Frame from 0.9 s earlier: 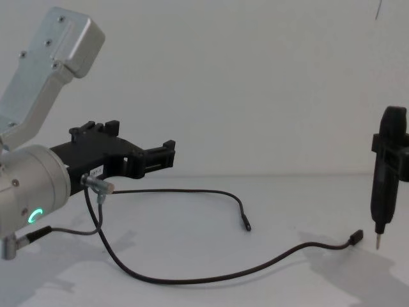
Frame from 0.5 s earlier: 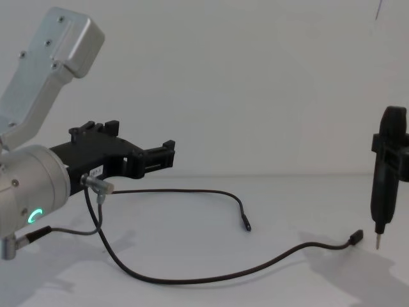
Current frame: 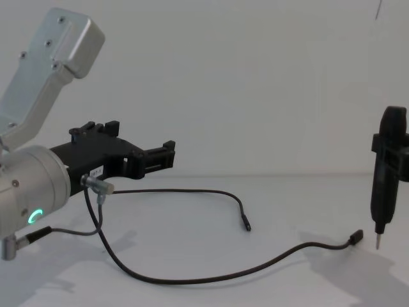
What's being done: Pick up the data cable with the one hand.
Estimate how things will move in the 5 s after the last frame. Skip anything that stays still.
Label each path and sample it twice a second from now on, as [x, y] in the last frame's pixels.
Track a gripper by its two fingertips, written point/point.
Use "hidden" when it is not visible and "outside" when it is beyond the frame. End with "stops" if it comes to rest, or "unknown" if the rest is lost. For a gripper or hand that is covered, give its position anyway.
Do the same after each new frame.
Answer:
black test pen: [387, 171] [387, 171] [387, 171] [387, 171] [387, 171] [387, 171] [387, 171] [387, 171] [387, 171] [387, 170] [388, 155]
left gripper: [170, 152]/[113, 128] [176, 151]/[121, 126] [192, 148]/[141, 122] [220, 146]/[173, 121] [254, 171]/[208, 149] [272, 196]/[231, 177] [296, 221]/[259, 201] [311, 249]/[281, 230] [309, 255]/[288, 240] [299, 250]/[293, 244] [295, 241]/[292, 237]
right gripper: [385, 152]/[377, 143] [385, 152]/[377, 143] [385, 152]/[377, 143] [385, 152]/[377, 143] [385, 152]/[377, 143] [385, 152]/[377, 143] [385, 152]/[377, 143] [385, 152]/[377, 143] [385, 152]/[377, 143] [385, 151]/[377, 141] [387, 135]/[378, 126]

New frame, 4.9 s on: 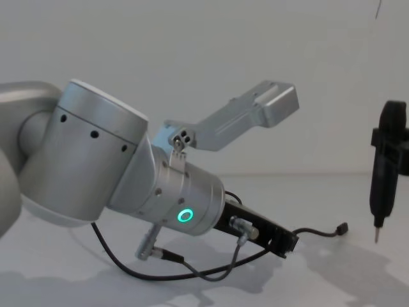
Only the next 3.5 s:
black data cable: [207, 234] [209, 228] [211, 221] stops
black test pen: [387, 165] [394, 114] [401, 63] [404, 75] [398, 97] [393, 112] [391, 116] [390, 118]
left gripper: [295, 244]/[291, 240] [297, 228]/[293, 223] [298, 213]/[295, 207] stops
right gripper: [385, 146]/[376, 137] [395, 91]/[387, 83] [405, 35]/[397, 29] [406, 49]/[399, 43] [396, 74]/[389, 68] [387, 91]/[380, 85] [385, 96]/[378, 90] [384, 99]/[377, 92]

